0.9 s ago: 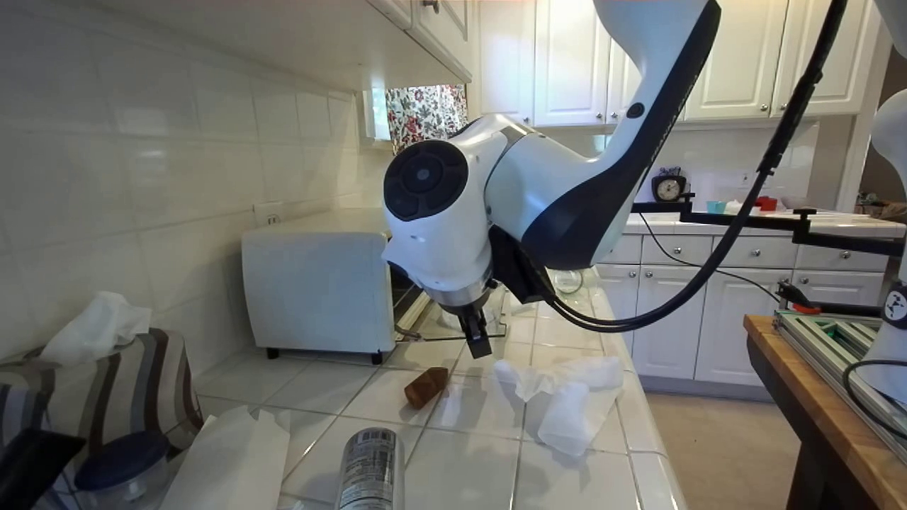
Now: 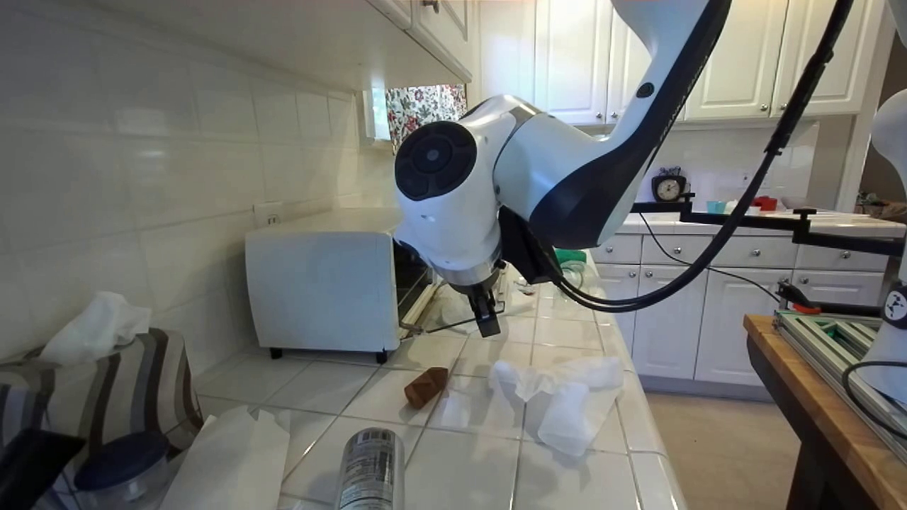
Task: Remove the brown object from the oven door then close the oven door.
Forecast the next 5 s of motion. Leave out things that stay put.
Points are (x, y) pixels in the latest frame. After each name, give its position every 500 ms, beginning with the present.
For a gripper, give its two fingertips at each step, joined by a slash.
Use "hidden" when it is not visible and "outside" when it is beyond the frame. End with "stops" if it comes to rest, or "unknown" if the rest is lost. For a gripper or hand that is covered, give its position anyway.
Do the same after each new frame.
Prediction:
white toaster oven: (340, 281) (341, 281) (341, 281) (342, 281) (345, 281) (348, 280) (352, 278) (359, 277) (368, 275) stops
gripper: (473, 273)/(487, 321) (478, 266)/(491, 314) (480, 254)/(492, 302) (481, 244)/(492, 292) (481, 232)/(491, 278) (479, 222)/(488, 268) (478, 215)/(486, 260) (472, 203)/(479, 248) (461, 183)/(467, 226) (456, 172)/(460, 213) (445, 182)/(447, 228)

